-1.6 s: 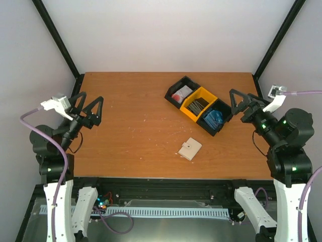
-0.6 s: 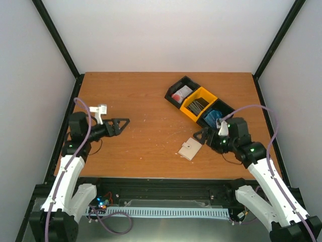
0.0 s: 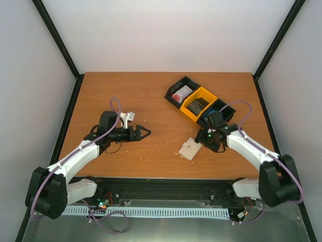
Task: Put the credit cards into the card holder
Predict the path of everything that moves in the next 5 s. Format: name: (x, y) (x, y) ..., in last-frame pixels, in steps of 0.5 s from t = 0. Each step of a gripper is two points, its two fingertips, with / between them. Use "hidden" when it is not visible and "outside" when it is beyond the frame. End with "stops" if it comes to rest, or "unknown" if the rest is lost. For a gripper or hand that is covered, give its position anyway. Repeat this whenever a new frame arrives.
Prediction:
beige card holder: (190, 149) (179, 150) (168, 150) (155, 141) (153, 141) (152, 141) (149, 142) (145, 143) stops
robot's left gripper: (141, 134)/(151, 132) (141, 133)/(152, 133) (137, 137)/(150, 136) (136, 146)/(145, 141) (136, 147)/(144, 141) (137, 147)/(144, 142) (137, 147)/(143, 142) (135, 147)/(140, 142) (135, 147)/(140, 142) (137, 146)/(142, 140) (140, 143)/(142, 142)
robot's right gripper: (195, 140)/(207, 146) (190, 142)/(198, 145) (170, 154)/(177, 156) (160, 147)/(169, 148) (157, 139)/(165, 139) (157, 139)/(166, 139) (155, 138)/(160, 138) (151, 149)/(158, 148) (143, 141)/(151, 139) (146, 140)/(152, 140) (147, 139)/(151, 139)

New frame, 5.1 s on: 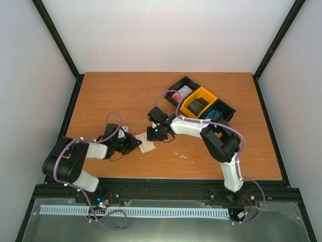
beige card holder: (145, 142) (145, 141) (145, 141) (147, 139) (148, 138) (148, 138) (147, 140) (147, 140) (149, 139) (152, 138) (153, 139)
robot's left gripper: (141, 143)/(141, 142) (140, 141)/(141, 141) (140, 141)/(140, 141) (140, 141)/(141, 140) (134, 139)/(143, 133) (138, 135)/(146, 130) (139, 137)/(148, 132) (141, 137)/(146, 135) (144, 137)/(145, 136) stops
robot's right gripper: (148, 139)/(152, 139) (163, 134)/(171, 133) (149, 133)/(159, 132) (152, 137)/(156, 136) (155, 133)/(155, 133) (154, 134)/(154, 134) (152, 133)/(153, 133) (153, 133)/(153, 133) (157, 132)/(158, 132) (158, 127)/(165, 127) (152, 130)/(161, 128)

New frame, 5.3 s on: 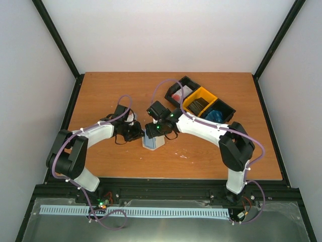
robot's left gripper: (145, 135)/(145, 135) (146, 134)/(146, 134) (146, 135)/(146, 134) (145, 135)/(146, 134) (135, 132)/(142, 128) (136, 128)/(142, 125) (136, 132)/(141, 129) (138, 131)/(142, 128) (140, 130)/(144, 127) (135, 122)/(140, 120) (137, 113)/(143, 111)
robot's right gripper: (147, 134)/(159, 131) (146, 139)/(157, 136) (160, 137)/(168, 135) (153, 134)/(158, 133) (153, 142)/(159, 140) (148, 142)/(159, 139) (148, 143)/(159, 137) (147, 139)/(159, 133) (152, 125)/(164, 122) (196, 97)/(206, 96) (212, 110)/(223, 111)

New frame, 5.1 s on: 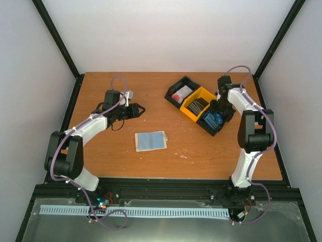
robot's right gripper: (212, 114)/(222, 114) (214, 117)/(222, 117) (218, 117)/(224, 117) (219, 117)/(225, 117) (219, 116)/(225, 116) (218, 117)/(225, 117) (220, 117)/(225, 117) (221, 116)/(226, 117) (221, 114)/(226, 114) stops

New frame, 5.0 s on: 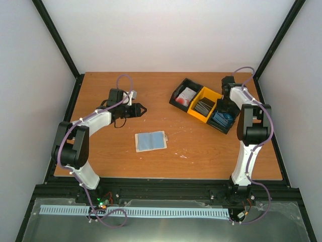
black and yellow card bins: (205, 105) (206, 105) (205, 106) (201, 108) (194, 110) stops
robot's left gripper: (139, 111)/(146, 110) (139, 111)/(146, 110) (139, 111)/(146, 110) (139, 113)/(145, 112) (138, 116)/(144, 115) (136, 119)/(143, 118) stops
robot's right gripper: (222, 113)/(227, 113) (227, 112)/(231, 113) (221, 117)/(225, 117) (206, 127)/(211, 127) (195, 124)/(201, 124) (204, 125)/(212, 125) (203, 126)/(210, 126) (206, 125)/(212, 126) (207, 124)/(214, 125) stops

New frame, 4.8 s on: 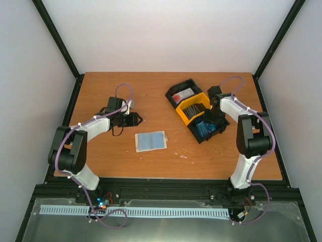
robot's right gripper: (206, 123)/(215, 124) (208, 126)/(215, 127) (209, 126)/(216, 127) (214, 125)/(219, 126) (210, 125)/(216, 125) (213, 122)/(218, 121) (210, 123)/(215, 122) (208, 119)/(213, 117) (207, 120)/(213, 118) (210, 117)/(214, 116) (213, 115)/(218, 114)

